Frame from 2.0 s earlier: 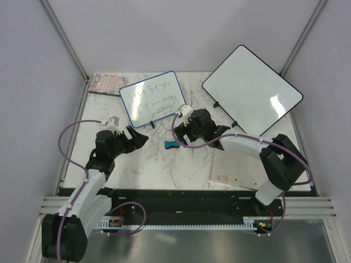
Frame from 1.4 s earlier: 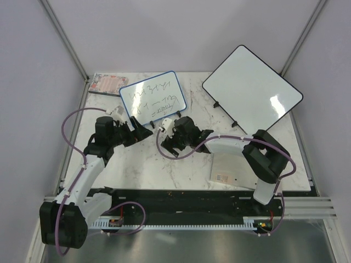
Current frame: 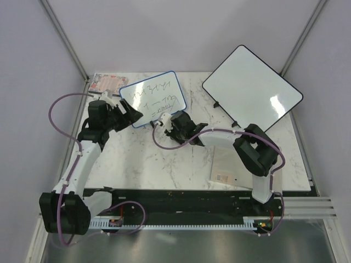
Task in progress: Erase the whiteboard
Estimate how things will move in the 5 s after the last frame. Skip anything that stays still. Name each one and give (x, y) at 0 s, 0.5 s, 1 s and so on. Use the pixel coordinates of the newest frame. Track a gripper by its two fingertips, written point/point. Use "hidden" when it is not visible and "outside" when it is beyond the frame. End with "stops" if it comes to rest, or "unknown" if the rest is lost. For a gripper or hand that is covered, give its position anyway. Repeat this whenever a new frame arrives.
blue bone-shaped eraser: hidden hidden hidden (174, 131) (174, 126) (174, 121) (173, 106) (172, 99) hidden (154, 105) (143, 108)
robot's left gripper: (129, 121)/(141, 114) (112, 113)/(123, 102) (119, 113)/(127, 104) (119, 95)/(123, 90) (124, 91)/(125, 88) (125, 92)/(126, 91) (126, 92)/(126, 92) (126, 93)/(127, 93) (130, 95)/(131, 94) stops
robot's right gripper: (175, 138)/(177, 135) (174, 133)/(177, 130) (174, 133)/(176, 130) (174, 132)/(176, 129) (174, 128)/(176, 125) (173, 124)/(176, 122) (173, 106)/(176, 104) (170, 100)/(173, 98) (165, 105)/(168, 104) (150, 105)/(153, 104) (143, 111)/(146, 109)

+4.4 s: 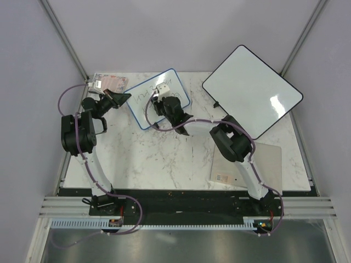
blue bone-shaped eraser: (156, 104) (145, 109) (137, 103) (133, 101) (133, 101) hidden hidden hidden (157, 87) (154, 87) (167, 85)
robot's left gripper: (130, 95)/(130, 94) (130, 95)/(131, 94) (131, 94)/(131, 94) (129, 93)/(130, 93) (129, 93)/(130, 93) (132, 96)/(133, 96) (135, 98)/(135, 98) stops
robot's right gripper: (154, 103)/(157, 101) (143, 111)/(146, 109) (134, 103)/(137, 101) (132, 99)/(135, 97) (133, 99)/(136, 97) (149, 84)/(152, 83) (169, 77)/(172, 76) (165, 79)/(168, 77) (159, 84)/(162, 82) (148, 90)/(150, 88) (173, 81)/(175, 80)

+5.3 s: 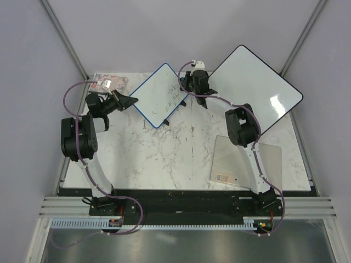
blue bone-shaped eraser: (183, 83) (176, 93) (163, 96) (161, 94) (174, 89) (185, 88) (180, 90) (175, 94) (170, 101) (164, 108) (153, 112)
robot's right gripper: (182, 83)/(184, 83) (177, 94)/(180, 93) (156, 97)/(158, 96) (158, 93)/(160, 92) (175, 86)/(178, 86) (183, 87)/(186, 87) (177, 90)/(180, 90) (173, 93)/(176, 93) (169, 102)/(172, 102) (163, 106)/(166, 107) (150, 111)/(153, 111)

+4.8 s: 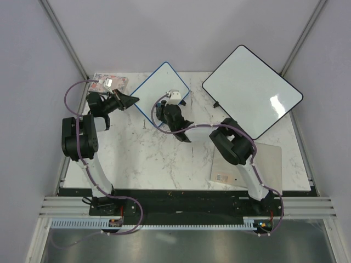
blue bone-shaped eraser: (160, 110) (149, 113) (146, 115) (159, 106) (173, 101) (179, 99) (180, 97) (180, 96) (174, 90) (171, 79) (173, 73)
small blue-framed whiteboard: (160, 94) (161, 94) (162, 94) (162, 94) (162, 93) (162, 93) (162, 92) (162, 91) (162, 90) (162, 89) (164, 88)
robot's left gripper: (139, 99)/(139, 99) (139, 99)/(139, 99) (140, 98)/(140, 98) (141, 98)/(141, 98) (142, 97)/(142, 97) (142, 97)/(143, 97) (143, 97)/(143, 97) (143, 97)/(143, 97) (143, 97)/(143, 97) (144, 96)/(145, 96) (147, 95)/(148, 95)
robot's right gripper: (157, 109)/(160, 109) (143, 115)/(146, 114) (146, 114)/(148, 114) (160, 104)/(163, 104) (174, 100)/(177, 100) (179, 97)/(182, 98) (182, 95)/(184, 96) (179, 94)/(181, 96) (172, 89)/(174, 90) (169, 76)/(171, 76) (172, 71)/(174, 71)

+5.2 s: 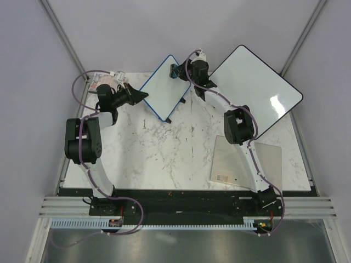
blue bone-shaped eraser: (174, 71) (176, 72) (173, 79) (168, 83) (165, 76) (172, 71) (179, 81) (187, 92) (198, 108) (206, 130) (206, 138)
small blue-framed whiteboard: (165, 88) (165, 89) (164, 92) (163, 93) (164, 93) (166, 94) (166, 95) (176, 102) (179, 106) stops
robot's left gripper: (148, 95)/(148, 95) (148, 95)/(149, 95) (148, 99)/(148, 99) (147, 102)/(147, 102) (148, 104)/(148, 104) (150, 104)/(150, 104) (150, 105)/(150, 105) (154, 107)/(154, 107) (156, 112)/(156, 112) stops
robot's right gripper: (174, 70)/(176, 70) (175, 71)/(177, 72) (173, 79)/(175, 80) (166, 84)/(168, 85) (164, 75)/(166, 76) (171, 68)/(174, 69) (178, 81)/(181, 81) (187, 95)/(190, 95) (197, 106)/(199, 106) (204, 129)/(207, 130) (197, 135)/(207, 135)

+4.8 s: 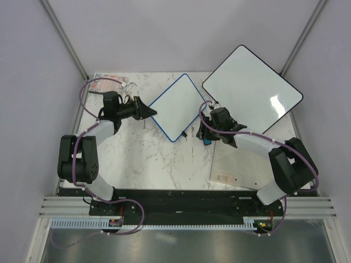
small blue-framed whiteboard: (178, 107) (177, 108) (176, 109) (176, 109) (175, 109) (174, 108) (173, 108) (171, 108) (168, 107) (161, 108) (153, 108)
robot's left gripper: (155, 112)/(156, 112) (151, 111)/(158, 113) (143, 109)/(153, 110) (138, 108)/(138, 108) (168, 126)/(168, 126) (188, 140)/(188, 140) (194, 138)/(194, 138) (191, 131)/(191, 131) (187, 130)/(187, 130) (181, 130)/(181, 130) (177, 130)/(177, 130)
robot's right gripper: (197, 135)/(206, 136) (201, 129)/(209, 130) (206, 120)/(214, 122) (208, 118)/(208, 118) (205, 113)/(205, 113) (203, 111)/(203, 111) (202, 111)/(202, 111) (200, 110)/(201, 110) (197, 110)/(197, 110) (189, 110)/(189, 110) (182, 110)/(182, 110)

